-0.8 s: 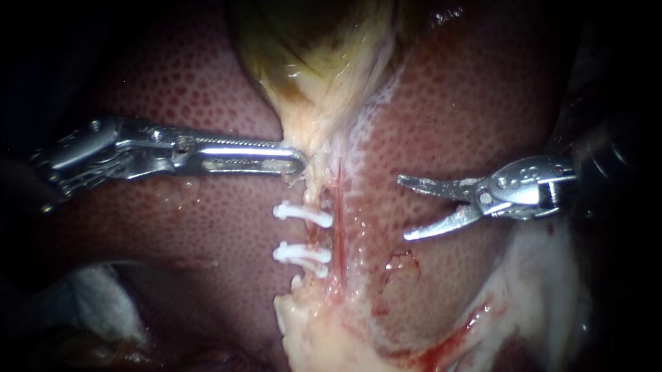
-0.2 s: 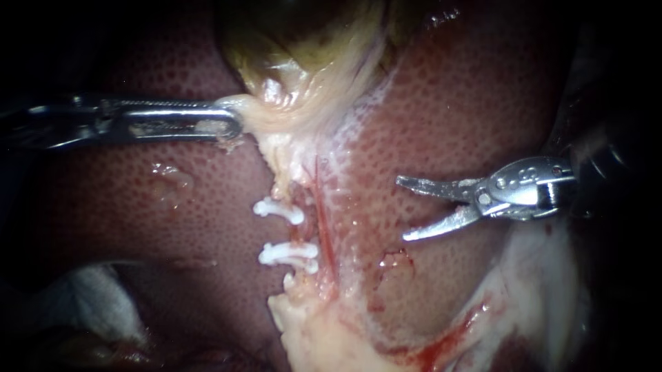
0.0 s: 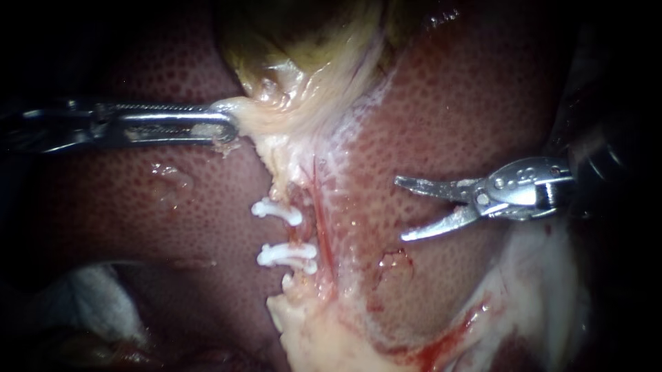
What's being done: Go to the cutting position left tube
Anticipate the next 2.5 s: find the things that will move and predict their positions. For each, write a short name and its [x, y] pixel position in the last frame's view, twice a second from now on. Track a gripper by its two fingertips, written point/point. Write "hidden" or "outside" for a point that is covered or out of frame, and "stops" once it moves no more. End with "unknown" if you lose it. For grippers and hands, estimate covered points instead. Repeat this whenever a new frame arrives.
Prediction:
right gripper: [395, 180]/[401, 238] [353, 197]/[354, 252] [303, 211]/[299, 258] [285, 217]/[280, 264] [264, 218]/[260, 267] [247, 217]/[243, 265]

